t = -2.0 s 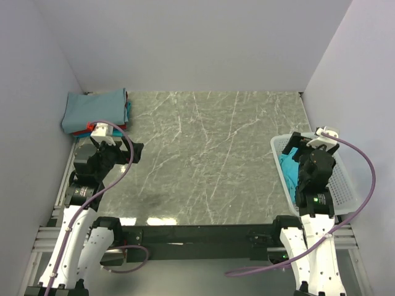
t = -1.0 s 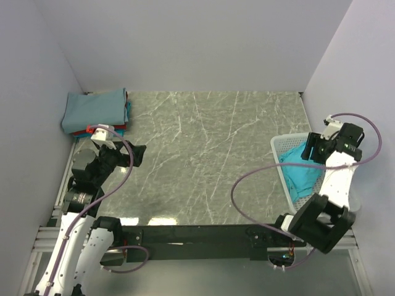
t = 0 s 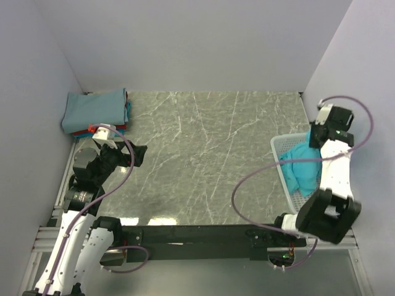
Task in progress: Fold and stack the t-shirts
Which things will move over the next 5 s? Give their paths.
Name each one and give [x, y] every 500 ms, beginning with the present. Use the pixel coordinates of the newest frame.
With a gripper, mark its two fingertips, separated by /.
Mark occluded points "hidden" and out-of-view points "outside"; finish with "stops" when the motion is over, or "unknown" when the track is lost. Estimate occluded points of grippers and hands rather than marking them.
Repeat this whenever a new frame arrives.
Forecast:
turquoise t-shirt: [302, 165] [274, 113] [209, 162] [199, 178] [199, 179] [199, 179] [199, 179] [200, 175] [205, 159] [205, 160] [204, 165]
robot's left gripper: [126, 143]/[146, 146] [125, 142]/[145, 145] [124, 143]/[145, 145] [144, 148]/[159, 154] [182, 189]/[192, 194] [188, 201]/[200, 207] [195, 199]/[199, 200] [193, 197]/[193, 197] [159, 138]/[159, 138] [89, 103]/[89, 103] [115, 103]/[115, 103]
robot's right gripper: [313, 143]/[313, 143] [293, 84]/[293, 84] [225, 118]/[225, 117] [223, 162]/[227, 154] [215, 180]/[218, 172] [204, 182]/[210, 174] [207, 181]/[209, 178] [209, 175]/[209, 175] [233, 127]/[233, 127] [289, 119]/[289, 119] [287, 115]/[287, 115]

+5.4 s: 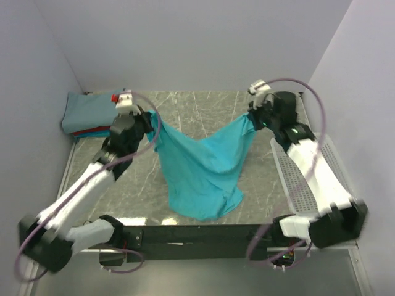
turquoise t-shirt: [203, 170] [198, 161] [196, 160] [193, 159] [194, 157] [196, 154] [197, 152] stops
robot's left gripper: [149, 112]/[149, 112] [144, 107]/[160, 104] [146, 141]/[161, 146] [141, 145]/[157, 149] [141, 145]/[157, 149] [143, 145]/[158, 150] [182, 174]/[191, 185] [193, 188]/[202, 200] [193, 191]/[200, 200] [193, 196]/[193, 196] [189, 192]/[191, 194]
robot's right gripper: [249, 115]/[249, 115] [231, 133]/[239, 123] [213, 175]/[216, 165] [218, 177]/[219, 171] [216, 163]/[216, 163] [237, 81]/[250, 75] [231, 141]/[238, 132] [241, 131]/[250, 125] [235, 137]/[242, 133] [236, 123]/[236, 123] [244, 96]/[244, 96]

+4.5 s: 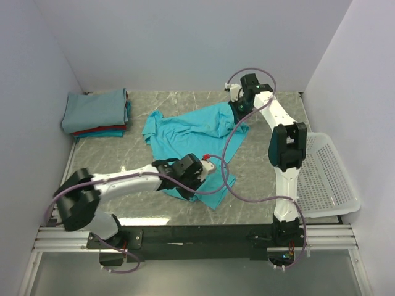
robot's left gripper: [193, 196]/[193, 196] [189, 192]/[191, 194] [193, 190]/[201, 198] [196, 189]/[203, 197] [205, 191]/[211, 199] [217, 203]/[223, 212] [214, 202]/[215, 204] [199, 216]/[199, 216] [186, 229]/[186, 229] [178, 232]/[180, 234] [169, 215]/[180, 220]
robot's right gripper: [236, 123]/[236, 123] [244, 95]/[244, 95] [255, 108]/[264, 104] [248, 123]/[257, 121] [252, 126]/[259, 125] [252, 131]/[255, 131] [252, 132]/[252, 132] [252, 141]/[252, 141] [247, 168]/[254, 164] [258, 176]/[263, 170] [256, 170]/[261, 164]

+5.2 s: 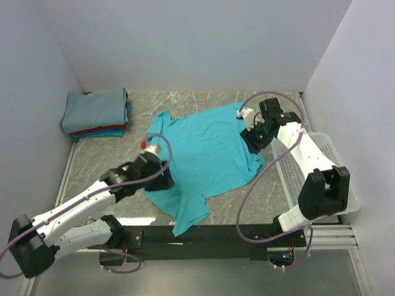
turquoise t-shirt: [198, 160] [198, 160] [198, 161] [202, 167] stops
robot's left gripper: [162, 186]/[174, 184] [147, 155]/[155, 151] [145, 136]/[154, 134] [145, 137]/[153, 135] [156, 129]/[161, 127] [158, 133]/[163, 131] [161, 132]/[164, 130] [162, 128]/[162, 128] [156, 122]/[157, 122] [152, 124]/[155, 122] [154, 124]/[157, 122]
robot's right gripper: [250, 152]/[257, 146] [238, 125]/[246, 122] [238, 143]/[241, 141] [251, 163]/[251, 163] [240, 138]/[245, 136] [236, 143]/[241, 141] [236, 144]/[241, 142] [236, 144]/[241, 142] [238, 143]/[244, 140] stops

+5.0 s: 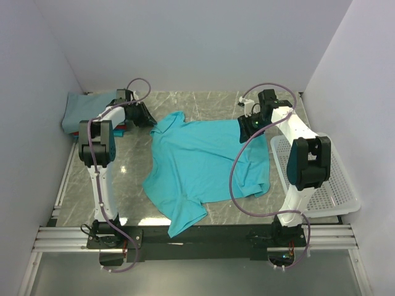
robot's left gripper: [154, 125]/[157, 123] [155, 125]/[157, 124] [156, 123]/[156, 123] [153, 113]/[153, 113] stops
robot's right gripper: [241, 142]/[246, 139] [241, 142]/[247, 139] [246, 132]/[252, 130] [259, 117]/[266, 116] [260, 121]/[265, 120] [260, 126]/[263, 125] [260, 125]/[261, 125] [263, 123]/[263, 123] [265, 118]/[265, 118] [262, 115]/[270, 113] [261, 116]/[268, 114]

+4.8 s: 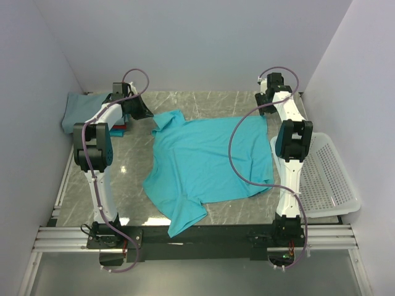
turquoise t-shirt: [204, 164] [204, 164] [204, 164] [204, 163] [190, 131] [186, 107] [186, 158] [186, 193] [190, 176] [186, 160] [185, 159]
robot's left gripper: [153, 115]/[153, 115] [153, 115]/[153, 115] [154, 115]/[154, 115] [151, 114]/[151, 114] [133, 78]/[133, 78] [42, 55]/[42, 55] [12, 82]/[12, 82] [118, 109]/[118, 109] [127, 111]/[127, 111] [126, 94]/[126, 94] [129, 94]/[129, 94]
robot's right gripper: [261, 115]/[270, 113] [261, 116]/[267, 114] [263, 118]/[264, 117] [262, 115]/[262, 115] [246, 83]/[246, 83] [366, 87]/[366, 87] [375, 89]/[375, 89] [253, 108]/[253, 108] [235, 113]/[235, 113] [242, 100]/[242, 100] [244, 106]/[244, 106]

